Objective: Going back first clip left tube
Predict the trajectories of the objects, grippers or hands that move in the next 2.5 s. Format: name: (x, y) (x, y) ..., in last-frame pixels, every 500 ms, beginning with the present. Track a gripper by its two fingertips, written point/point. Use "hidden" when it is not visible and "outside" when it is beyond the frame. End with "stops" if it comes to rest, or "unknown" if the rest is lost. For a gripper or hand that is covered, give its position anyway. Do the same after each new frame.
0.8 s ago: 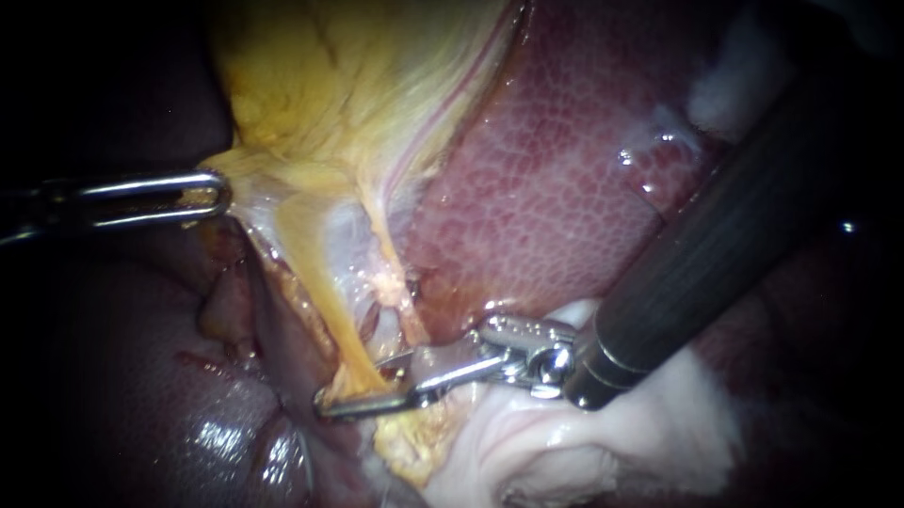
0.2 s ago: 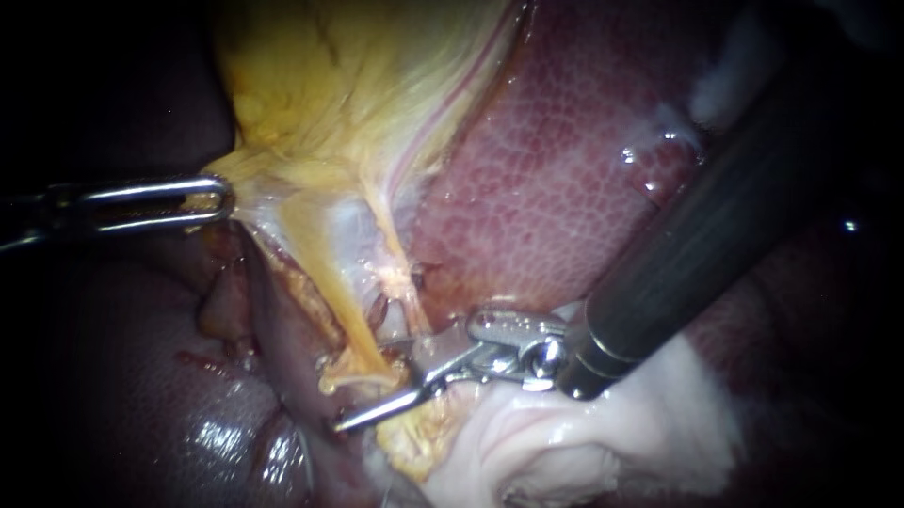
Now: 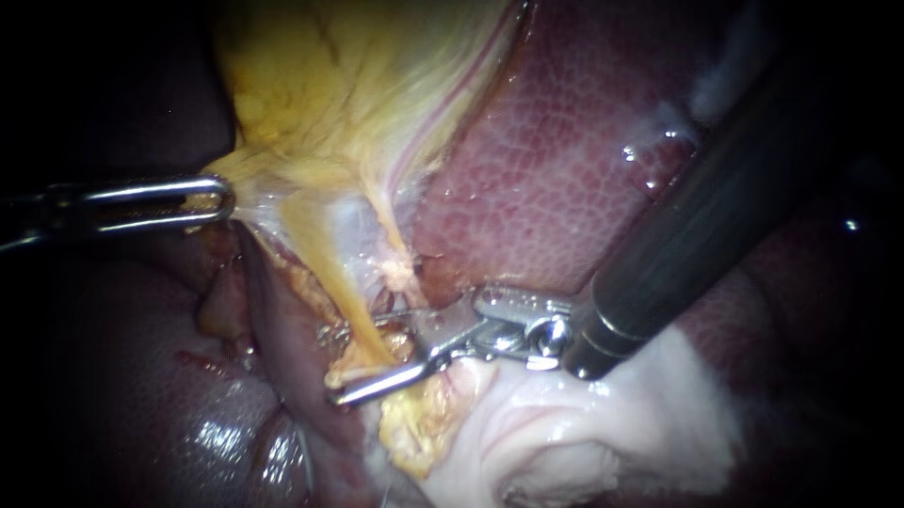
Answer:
small translucent surgical clip: (364, 373) (367, 381) (373, 383) (390, 389) (409, 395) (418, 398)
yellow gallbladder with duct and artery: (360, 117) (360, 119) (366, 119) (384, 123) (415, 127) (434, 130)
left gripper: (230, 195)/(226, 205) (230, 196)/(226, 206) (239, 201)/(235, 211) (280, 221)/(275, 230) (353, 241)/(348, 251) (394, 250)/(390, 260)
right gripper: (321, 336)/(335, 399) (371, 333)/(381, 406) (473, 277)/(488, 357) (541, 246)/(560, 331) (554, 251)/(573, 336) (561, 254)/(581, 339)

